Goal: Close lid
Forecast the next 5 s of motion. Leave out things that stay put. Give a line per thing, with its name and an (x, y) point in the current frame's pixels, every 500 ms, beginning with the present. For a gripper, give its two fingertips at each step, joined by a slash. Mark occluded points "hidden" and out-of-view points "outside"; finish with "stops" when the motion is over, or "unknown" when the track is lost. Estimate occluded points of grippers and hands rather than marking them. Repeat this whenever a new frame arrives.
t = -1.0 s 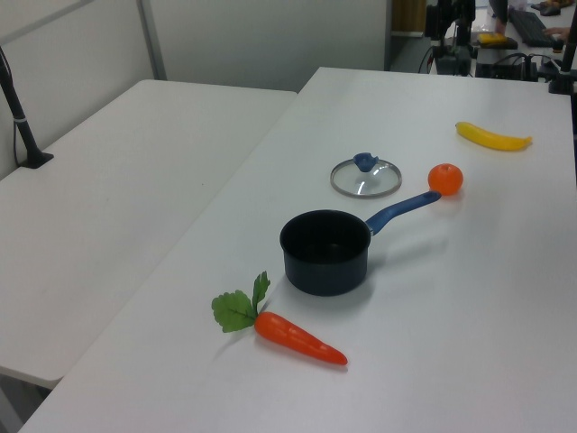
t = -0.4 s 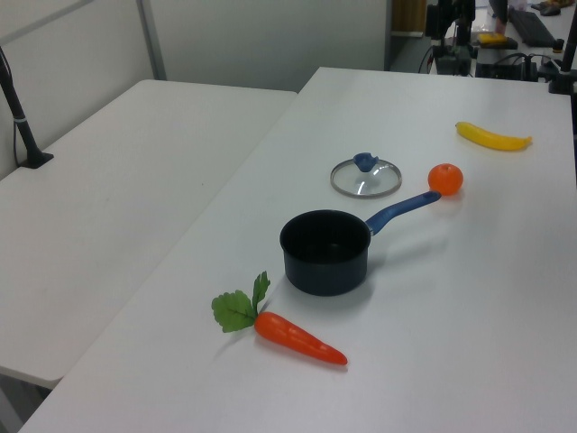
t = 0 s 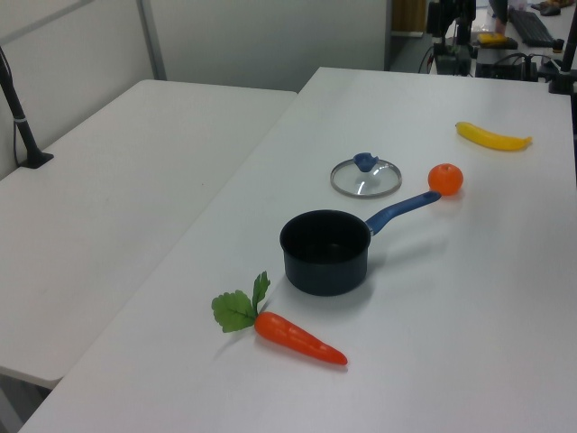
gripper: (461, 45)/(440, 55) (461, 44)/(440, 55) (460, 44)/(438, 54) (452, 46)/(431, 56) (447, 62)/(423, 72) (437, 86)/(414, 96) (410, 103)/(387, 113) (376, 146)/(352, 158) (376, 146)/(352, 159) (376, 150)/(354, 162) (376, 156)/(357, 169)

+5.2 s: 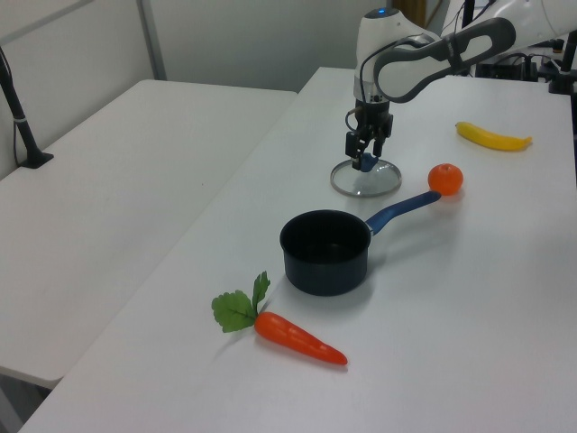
glass lid with blue knob: (366, 176) (367, 171) (363, 135) (347, 150) (336, 194) (331, 223) (325, 233) stops
gripper: (376, 157)/(358, 169) (374, 160)/(359, 169) (373, 121)/(357, 128) (358, 132)/(340, 139) (346, 174)/(328, 185) (341, 205)/(323, 217) (334, 212)/(316, 224) (334, 212)/(316, 225) (334, 192)/(306, 211) (375, 105)/(350, 121) (434, 55)/(414, 70)

